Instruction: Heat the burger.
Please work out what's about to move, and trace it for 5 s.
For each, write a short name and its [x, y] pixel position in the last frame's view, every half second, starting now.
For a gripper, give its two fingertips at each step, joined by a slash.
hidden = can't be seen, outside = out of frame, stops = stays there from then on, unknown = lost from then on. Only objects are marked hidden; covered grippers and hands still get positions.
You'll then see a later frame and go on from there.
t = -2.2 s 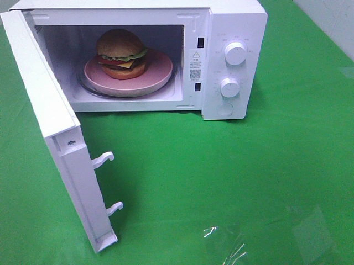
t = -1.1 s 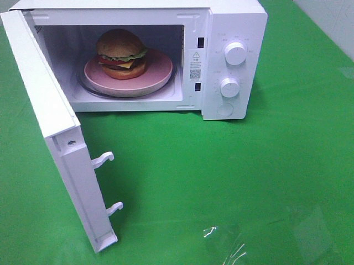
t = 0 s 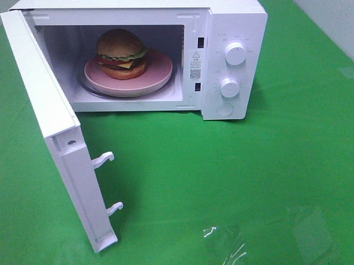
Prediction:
white microwave door: [53, 119] [53, 119] [53, 119] [53, 119] [53, 119] [53, 119] [53, 119] [93, 98] [114, 80] [117, 72] [118, 69]
left gripper: outside outside outside outside outside outside [27, 90]/[19, 126] [91, 91]/[97, 123] [142, 67]/[159, 94] [173, 44]/[197, 64] [179, 44]/[202, 62]

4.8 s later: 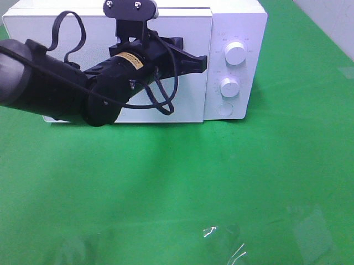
left gripper: [181, 43]/[206, 63] [175, 45]/[196, 60] [208, 88]/[222, 104] [133, 109]/[166, 122] [58, 131]/[110, 140] outside outside outside outside outside outside

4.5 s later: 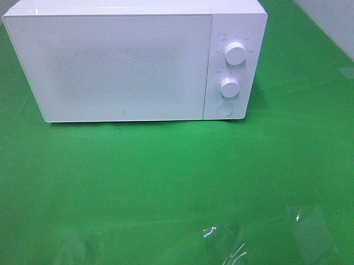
right gripper: outside outside outside outside outside outside outside outside outside [305, 67]/[339, 70] [251, 76]/[308, 77]

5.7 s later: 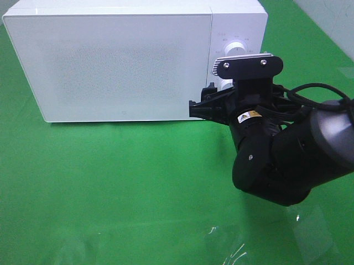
right gripper: [211, 86]/[271, 86] [210, 80]/[265, 81] [204, 84]/[256, 85] [204, 85]/[255, 86] [207, 83]/[255, 84] [214, 84]/[247, 85] [220, 86]/[240, 86] [224, 82]/[235, 92] [230, 79]/[230, 96] stops

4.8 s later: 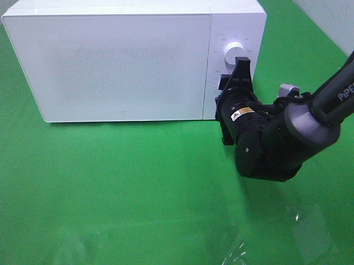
right gripper: [230, 79]/[230, 96] [226, 79]/[228, 98] [216, 77]/[224, 100] [206, 74]/[219, 102] [190, 96]/[207, 88] [198, 102]/[221, 76] [260, 129]/[297, 97] outside outside outside outside

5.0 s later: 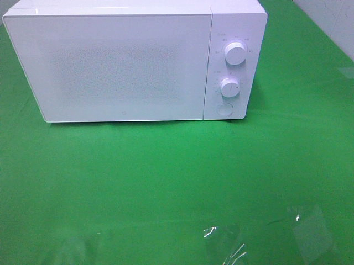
right gripper: outside outside outside outside outside outside outside [287, 84]/[346, 86] [241, 90]/[309, 90] [234, 102]/[278, 113] [236, 116]/[249, 139]

